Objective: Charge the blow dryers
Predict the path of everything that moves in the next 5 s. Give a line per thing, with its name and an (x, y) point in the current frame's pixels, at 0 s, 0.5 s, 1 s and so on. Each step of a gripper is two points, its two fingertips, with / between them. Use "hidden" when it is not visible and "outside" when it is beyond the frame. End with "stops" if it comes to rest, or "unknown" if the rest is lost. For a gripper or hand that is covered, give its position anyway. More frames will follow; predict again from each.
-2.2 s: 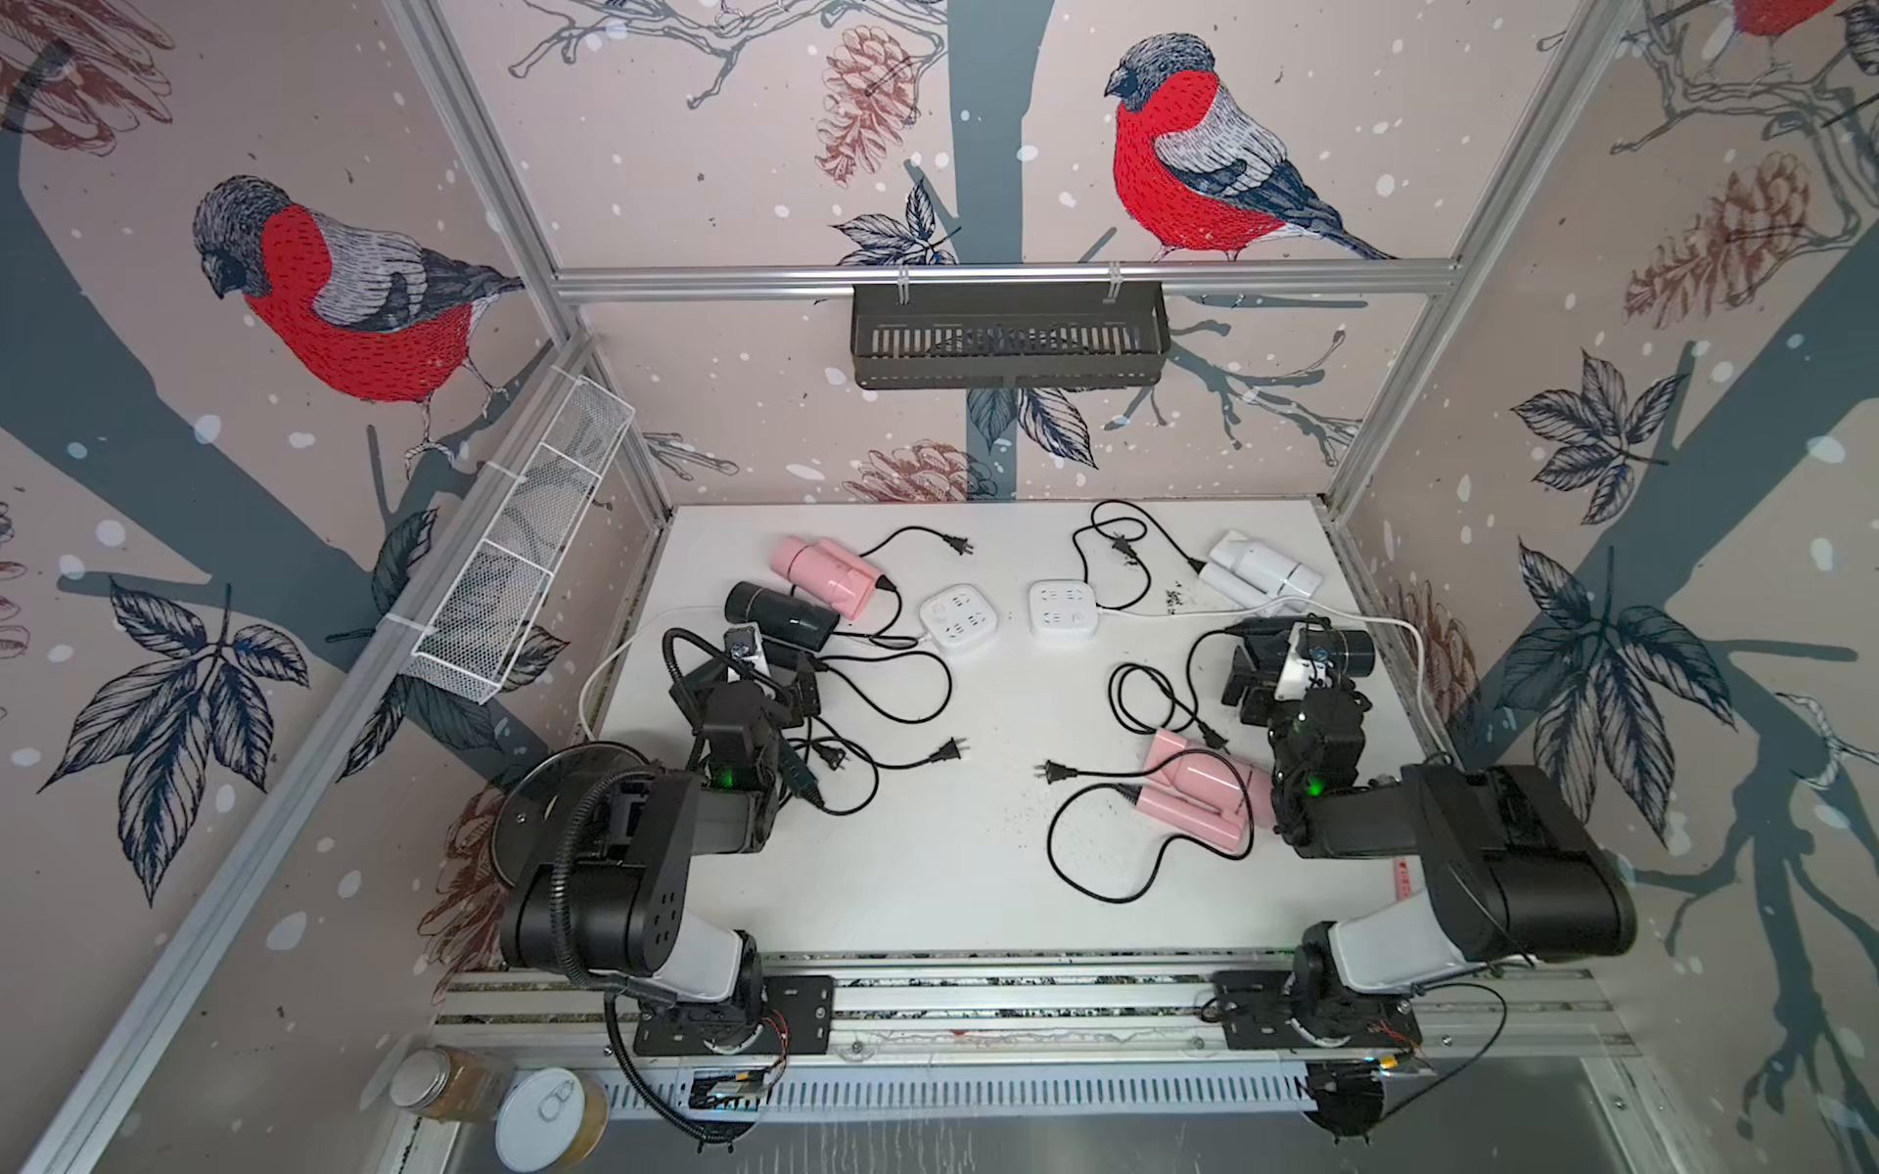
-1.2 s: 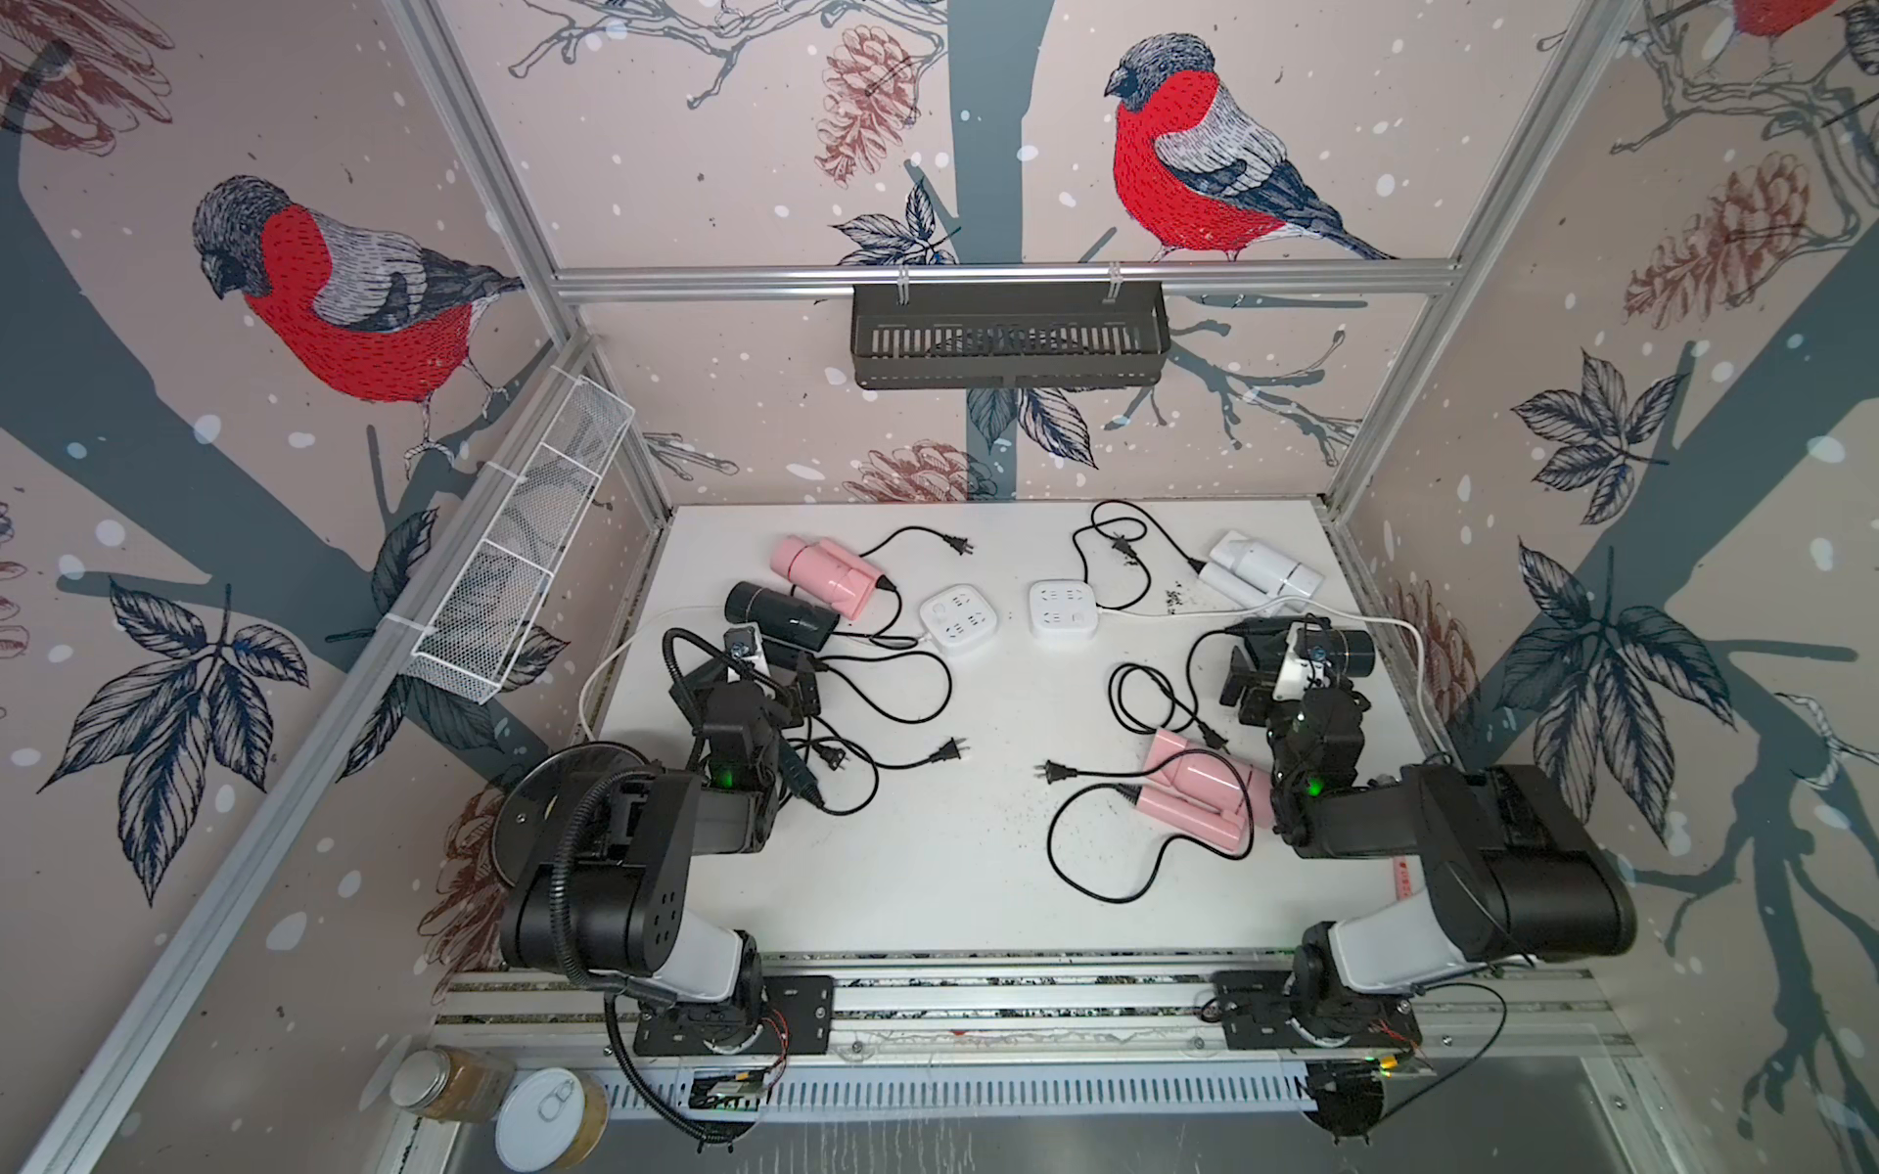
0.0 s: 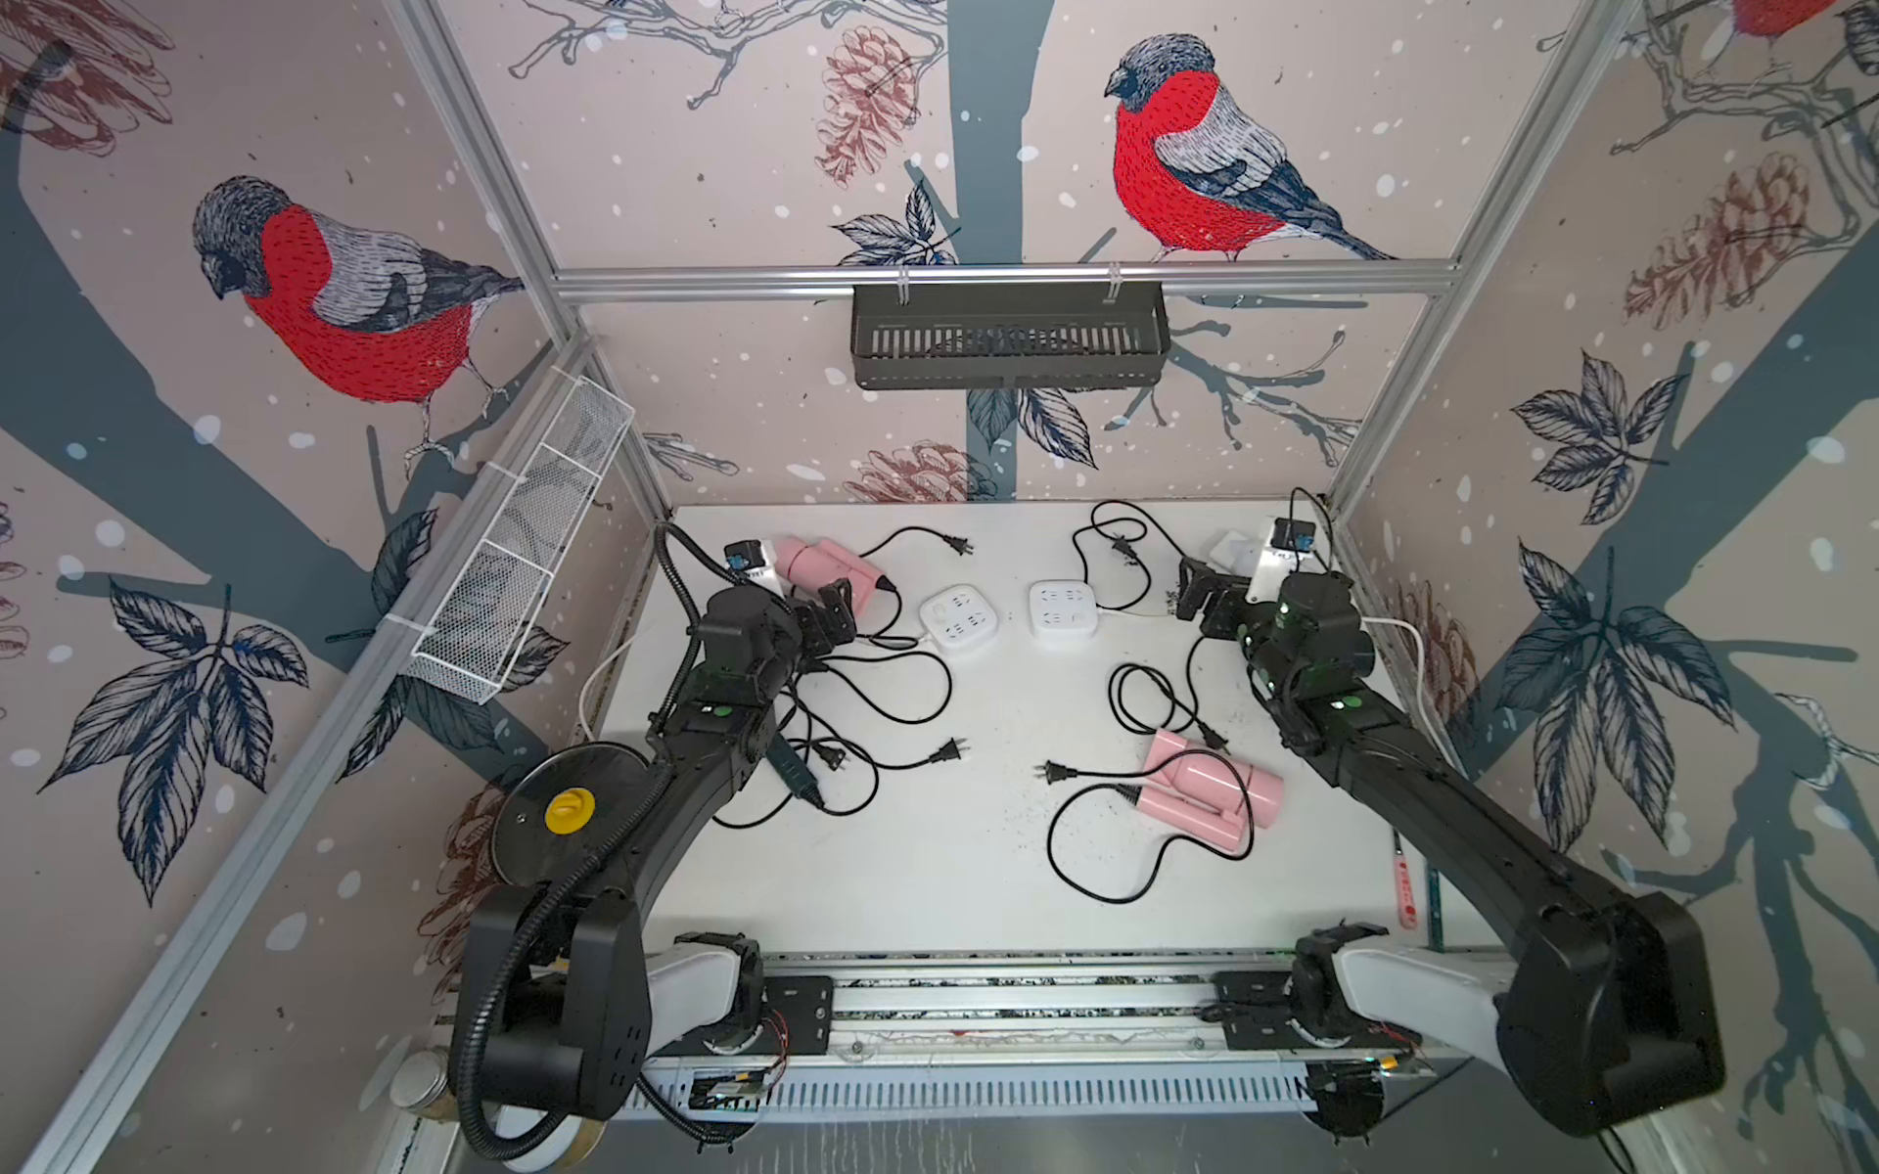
robot's left gripper: (779, 599)/(845, 582) (833, 567)/(890, 554) (881, 583)/(934, 574) (906, 617)/(959, 607) (939, 634)/(992, 626) (966, 622)/(1015, 613) (925, 613)/(977, 605) (869, 653)/(919, 639) (853, 670)/(906, 655) (859, 682)/(915, 666) (868, 687)/(921, 672)
robot's right gripper: (1184, 561)/(1256, 571) (1159, 571)/(1226, 575) (1119, 609)/(1184, 603) (1094, 624)/(1157, 617) (1103, 609)/(1163, 609) (1118, 603)/(1176, 605) (1076, 603)/(1122, 601) (1005, 572)/(1046, 570) (979, 555)/(1019, 555) (977, 542)/(1017, 541) (958, 551)/(994, 548)

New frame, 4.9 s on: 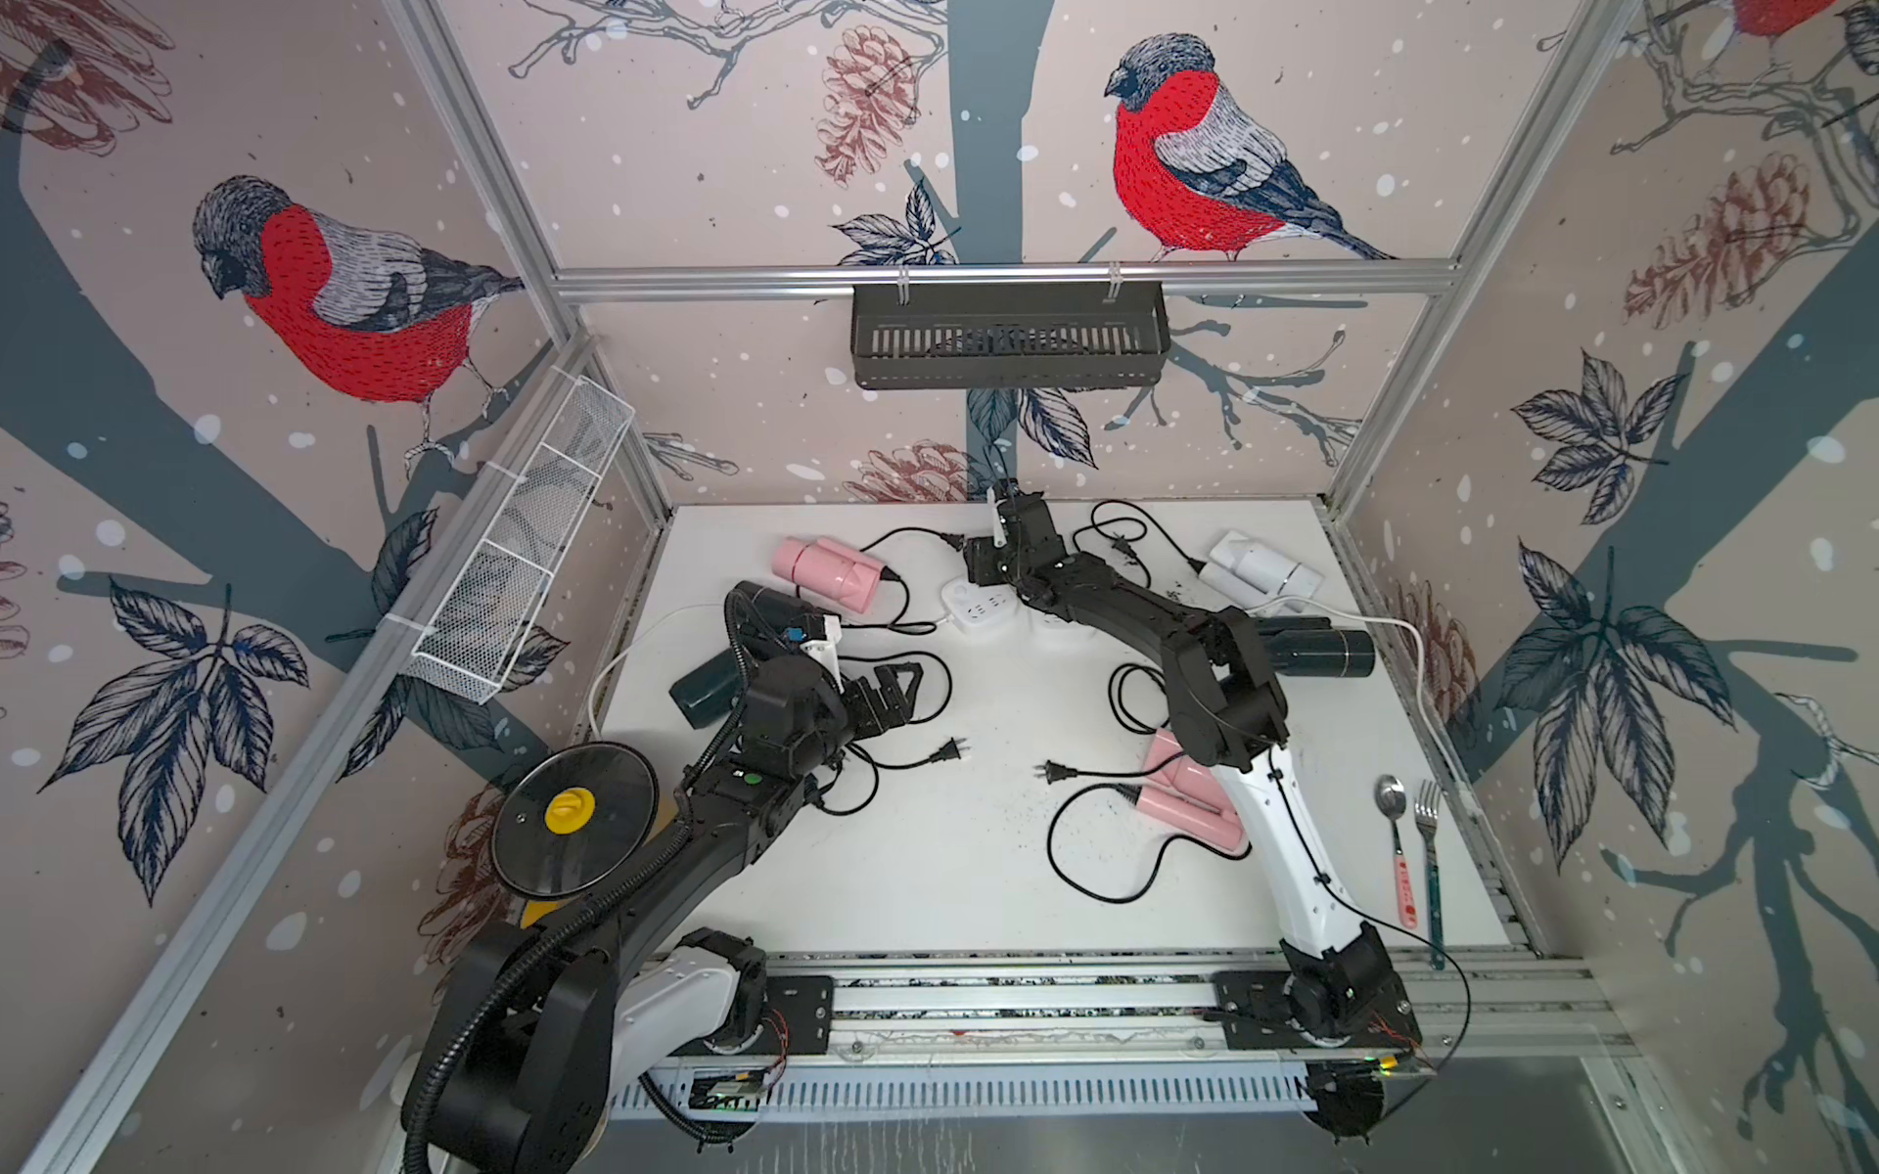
white square power strip: (981, 608) (981, 608) (983, 613) (983, 613) (983, 616) (982, 630) (977, 654) (973, 667) stops
robot's left gripper: (866, 684)/(919, 669) (872, 687)/(923, 673) (871, 690)/(922, 676) (873, 689)/(922, 675) (877, 692)/(924, 677) (877, 676)/(926, 662) (861, 651)/(914, 638) (851, 634)/(907, 622) (860, 605)/(908, 594) (895, 569)/(937, 557) (931, 546)/(961, 526)
robot's right gripper: (963, 551)/(1000, 547) (961, 553)/(994, 551) (973, 568)/(998, 564) (969, 563)/(996, 560) (968, 557)/(993, 556) (972, 584)/(995, 583) (984, 624)/(1003, 625) (989, 663)/(1005, 662) (1024, 670)/(1044, 663) (1050, 674)/(1072, 665) (1055, 670)/(1078, 661)

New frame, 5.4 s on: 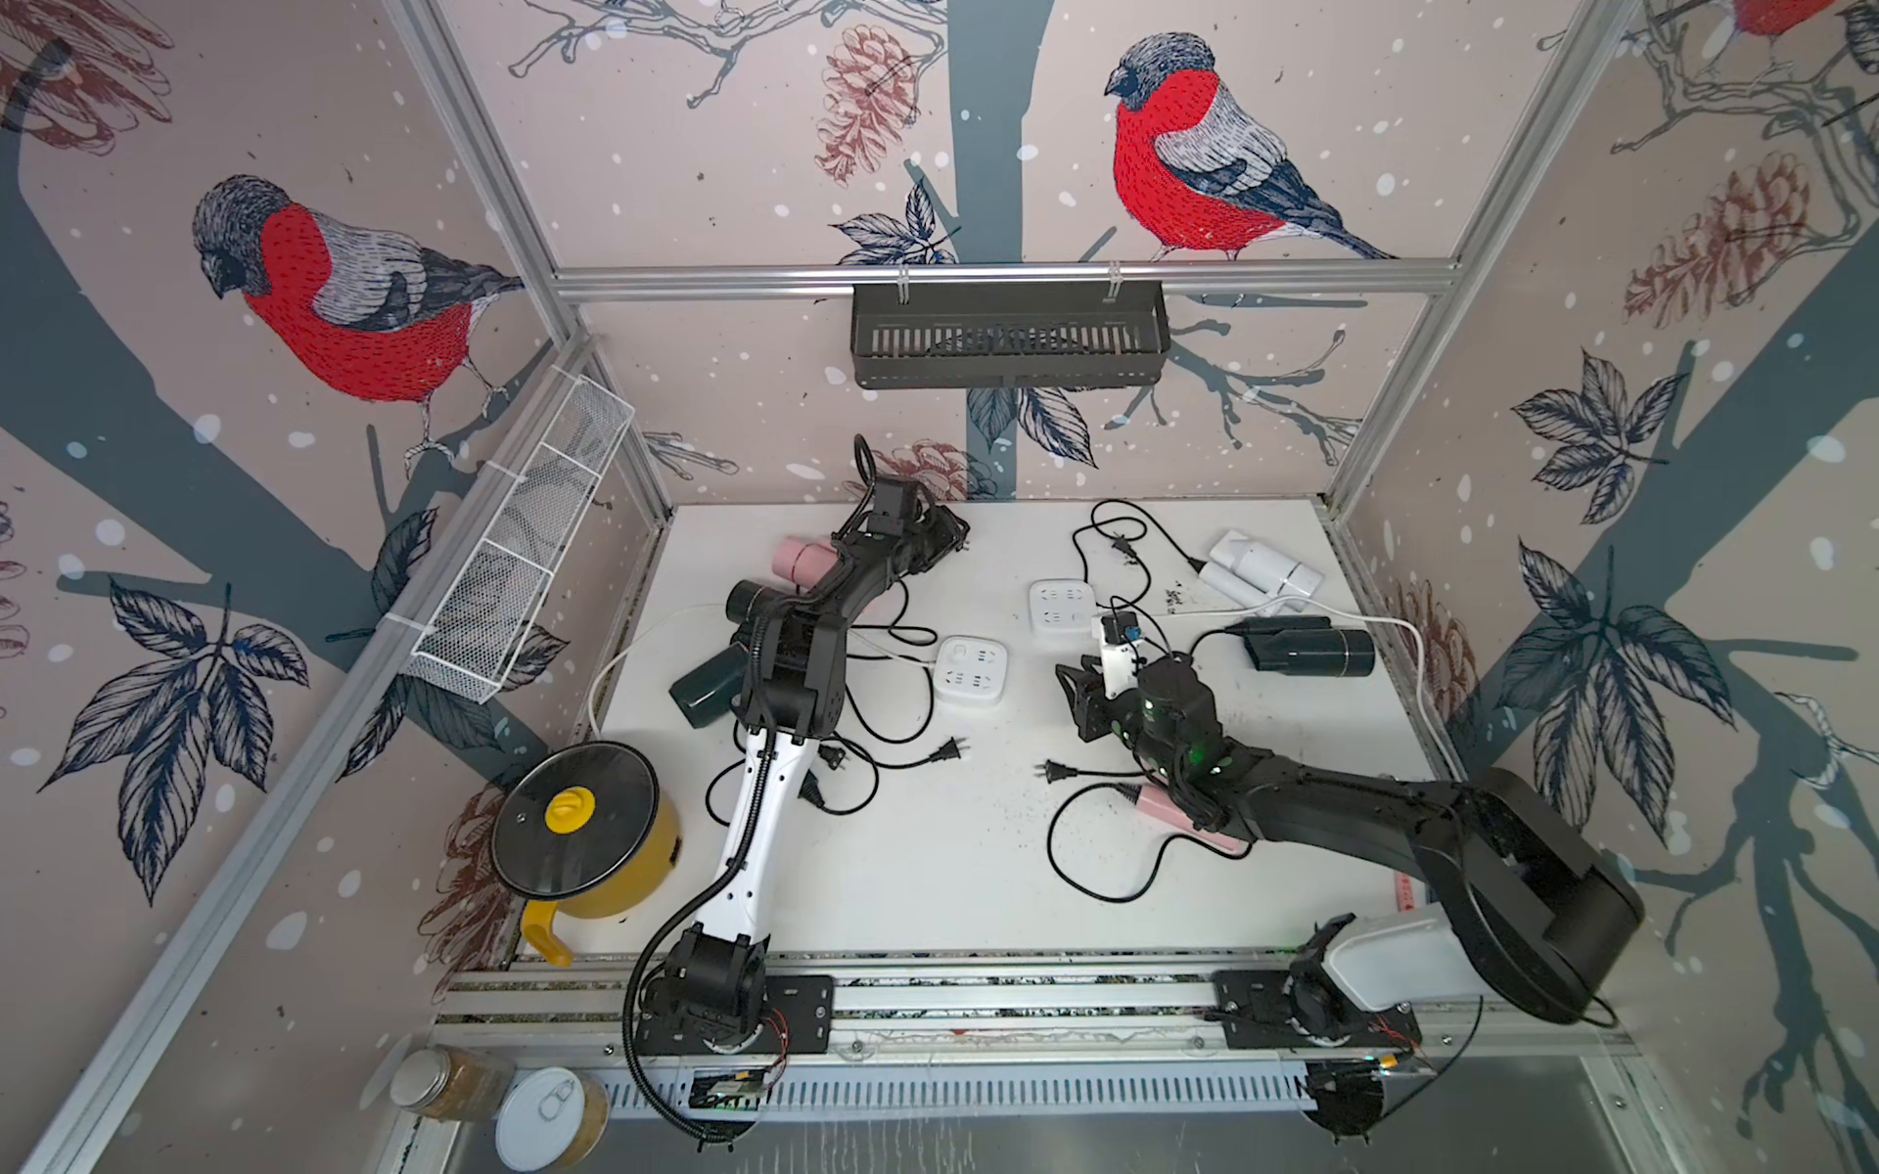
pink blow dryer: (825, 572) (825, 572) (825, 572) (825, 572) (825, 572) (825, 572) (825, 572) (834, 570) (850, 567) (866, 564) (894, 567)
black plug of pink dryer: (954, 540) (952, 542) (947, 549) (943, 556) (945, 560) (948, 558) (946, 560) (948, 573) (954, 592) (959, 612) (970, 654)
robot's left gripper: (947, 545)/(969, 526) (950, 542)/(963, 531) (932, 554)/(946, 546) (924, 558)/(942, 551) (920, 555)/(947, 543) (934, 560)/(962, 549) (934, 557)/(952, 550) (922, 563)/(939, 560) (933, 554)/(949, 552) (950, 594)/(967, 591) (965, 660)/(980, 659)
robot's right gripper: (1057, 669)/(1081, 661) (1058, 669)/(1082, 661) (1057, 669)/(1082, 660) (1056, 669)/(1081, 660) (1053, 669)/(1079, 660) (1051, 669)/(1078, 659) (1052, 668)/(1079, 659) (1049, 669)/(1076, 659) (1050, 668)/(1078, 659) (1074, 634)/(1094, 630) (1002, 626)/(1015, 631)

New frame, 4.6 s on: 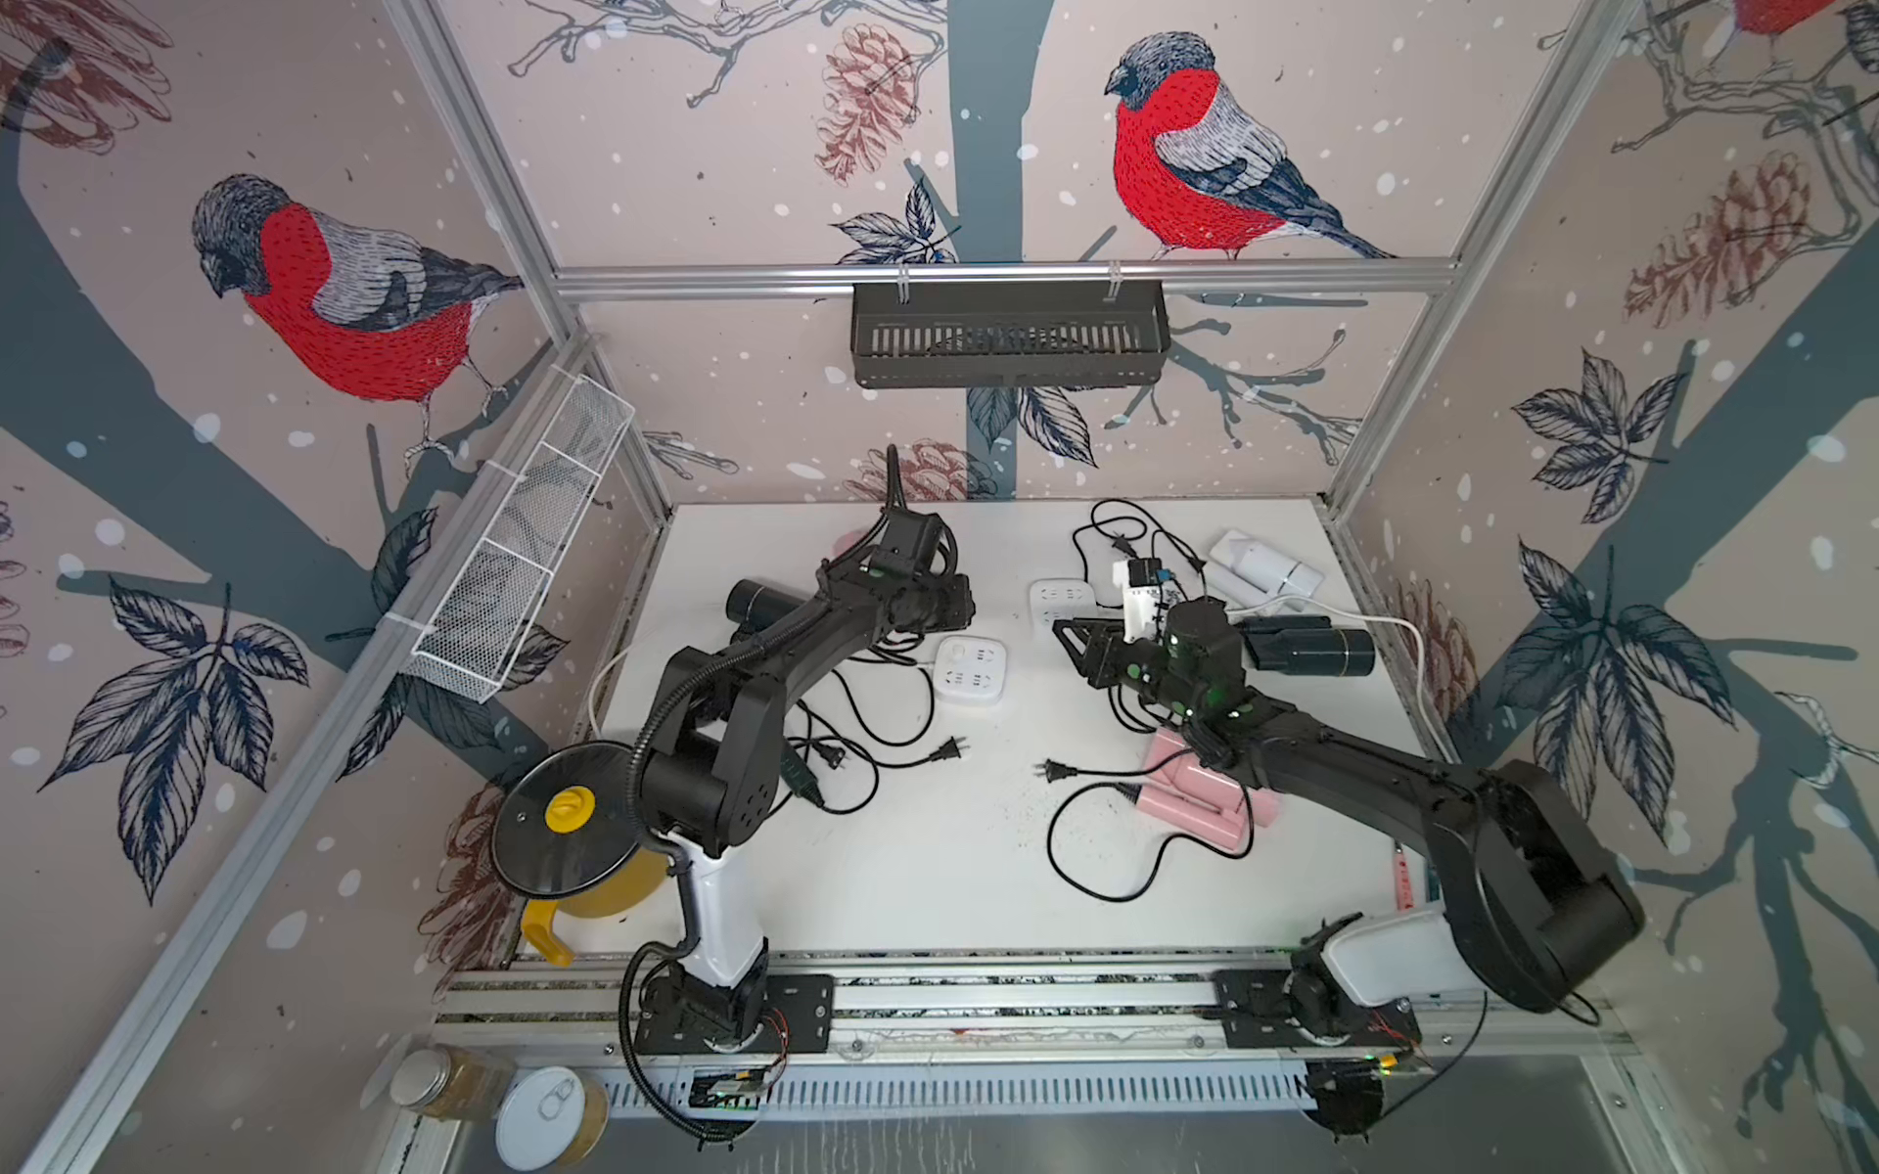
pink blow dryer: (869, 564) (901, 568) (907, 569) (907, 569) (907, 569) (908, 569) (910, 569) (914, 572) (928, 580) (944, 581) (944, 566)
black plug of pink dryer: (960, 616) (972, 663) (979, 674) (982, 673) (983, 672) (982, 673) (976, 677) (975, 666) (990, 620) (1014, 552) (1032, 553)
robot's left gripper: (957, 609)/(973, 608) (968, 665)/(984, 664) (974, 671)/(989, 671) (978, 672)/(994, 671) (980, 669)/(995, 668) (977, 665)/(992, 665) (971, 677)/(986, 678) (969, 682)/(985, 683) (946, 644)/(964, 642) (929, 642)/(945, 638) (931, 613)/(948, 608)
robot's right gripper: (1057, 627)/(1074, 626) (998, 632)/(1012, 639) (991, 634)/(1021, 649) (1018, 639)/(1062, 660) (1033, 643)/(1081, 663) (1023, 642)/(1071, 660) (980, 635)/(998, 649) (960, 659)/(963, 663) (981, 590)/(984, 592) (1011, 507)/(1014, 508) (1019, 487)/(1023, 488)

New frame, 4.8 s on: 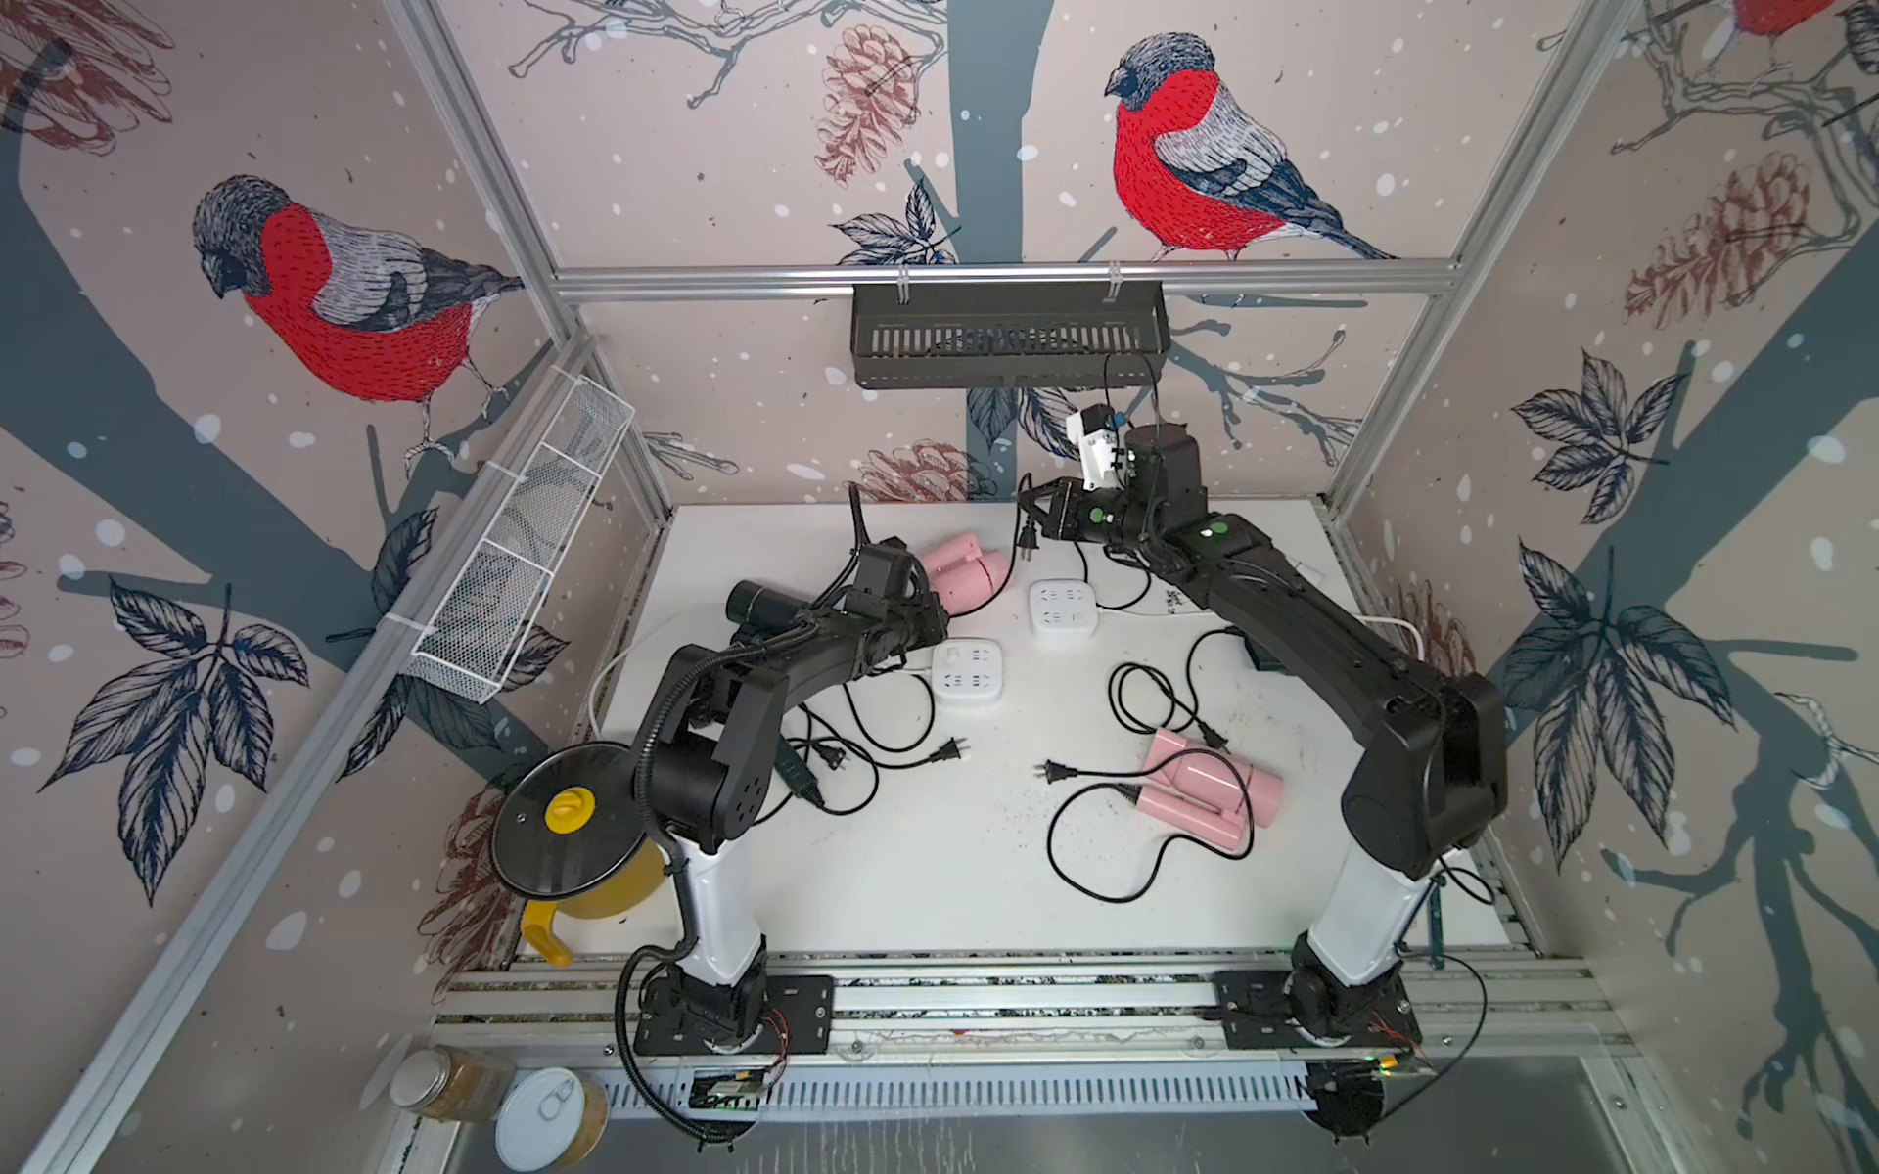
black plug of pink dryer: (1028, 534) (1038, 582) (1030, 639) (1015, 669) (1012, 672) (1009, 674) (1003, 675) (998, 676) (999, 671) (1011, 643) (987, 645)
robot's left gripper: (932, 622)/(948, 617) (927, 602)/(943, 597) (941, 655)/(953, 651) (982, 693)/(996, 693) (1006, 680)/(1022, 683) (1015, 679)/(1024, 680) (1000, 685)/(1011, 688) (995, 690)/(1007, 694) (988, 691)/(1002, 695) (927, 679)/(983, 683) (884, 693)/(938, 691)
robot's right gripper: (1018, 499)/(1021, 500) (1016, 518)/(1019, 517) (1017, 612)/(1019, 610) (998, 637)/(1001, 636) (1002, 636)/(1004, 635) (1007, 640)/(1010, 639) (997, 655)/(1014, 652) (991, 676)/(1006, 674) (990, 672)/(994, 671) (1009, 620)/(1015, 620) (982, 611)/(989, 611)

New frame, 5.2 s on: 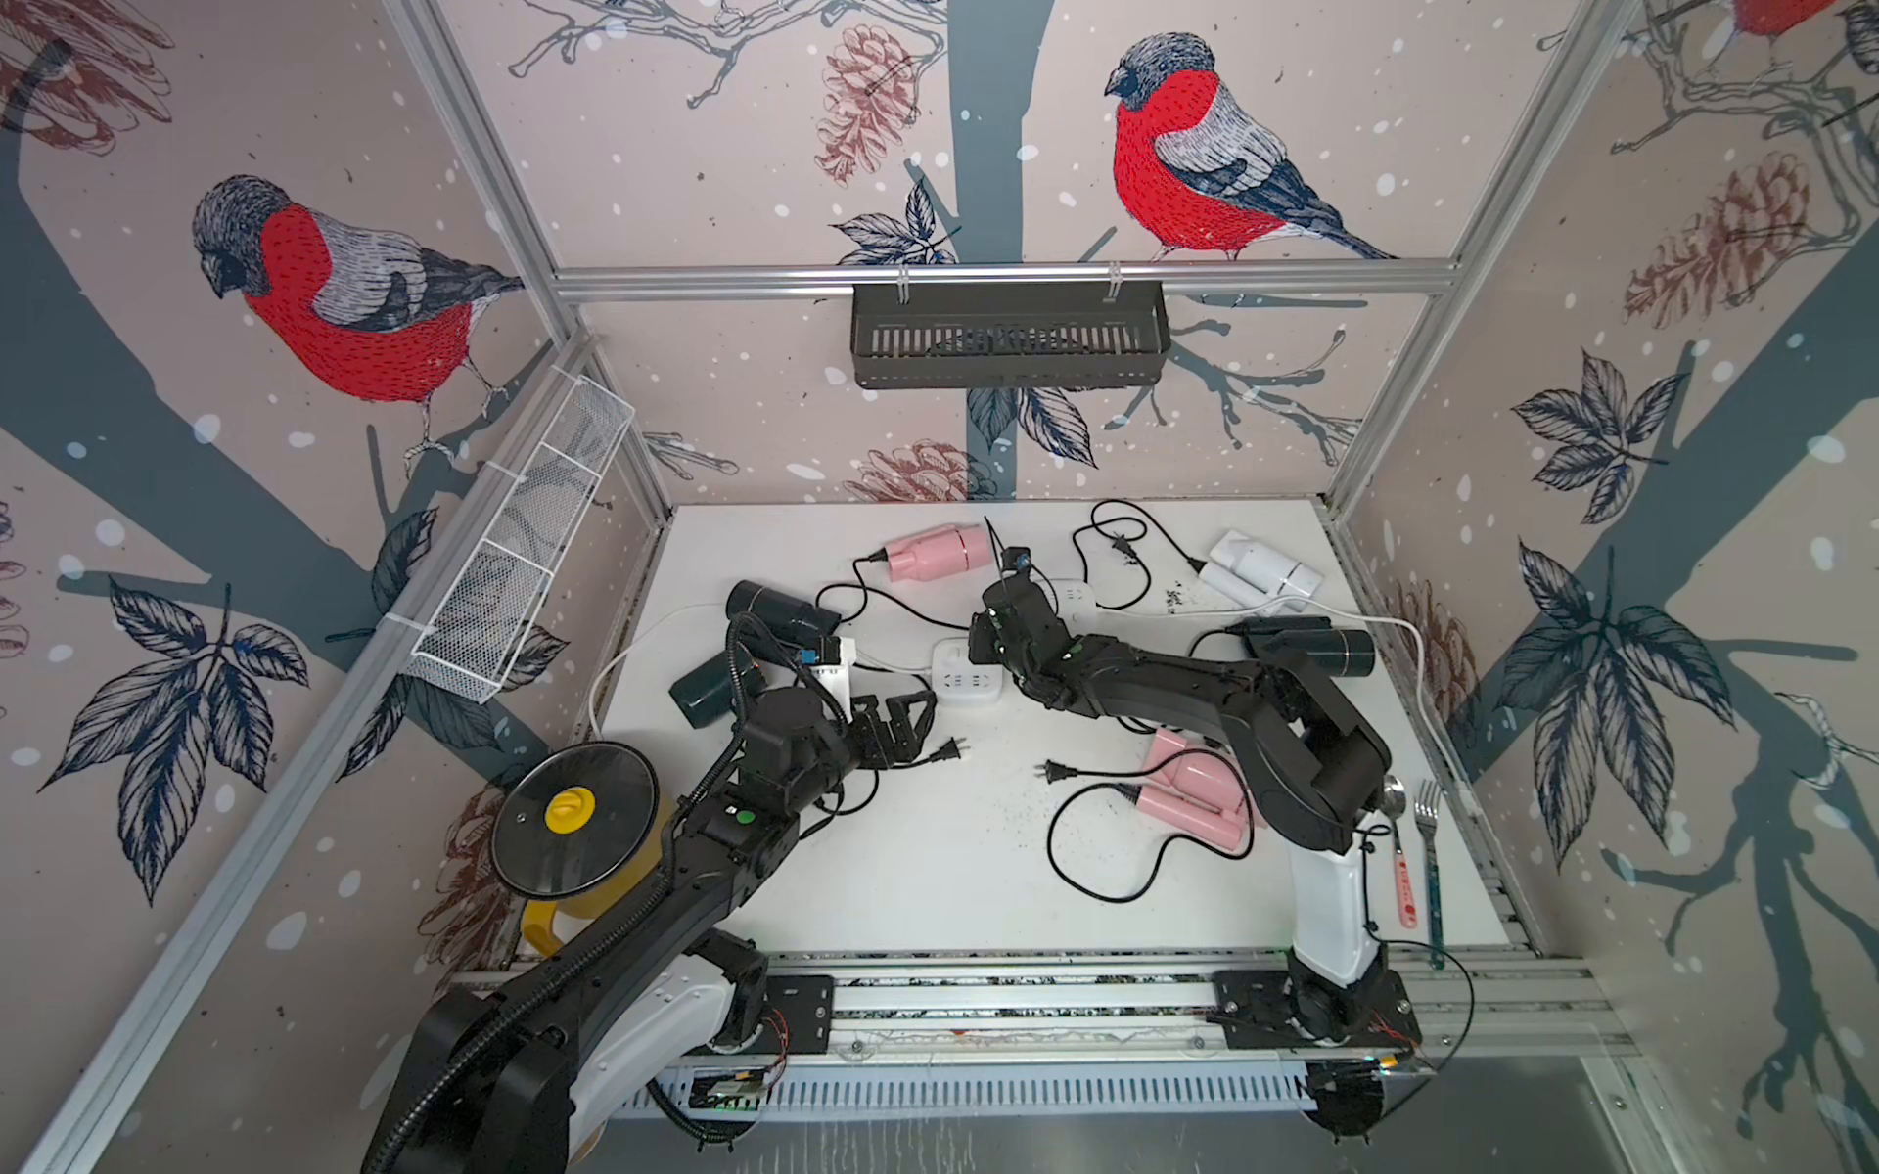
robot's left gripper: (878, 699)/(933, 697) (879, 708)/(933, 705) (875, 705)/(929, 701) (860, 708)/(915, 697) (854, 706)/(908, 692) (843, 699)/(896, 684) (827, 687)/(879, 669) (832, 689)/(885, 675) (810, 672)/(870, 654) (798, 667)/(862, 648) (810, 704)/(866, 685)
robot's right gripper: (980, 618)/(986, 618) (977, 629)/(983, 629) (972, 636)/(978, 636) (968, 647)/(974, 647) (965, 645)/(972, 645) (978, 618)/(984, 620) (945, 635)/(969, 642) (972, 633)/(1004, 637) (1011, 669)/(1029, 669) (971, 677)/(982, 676) (990, 678)/(999, 676)

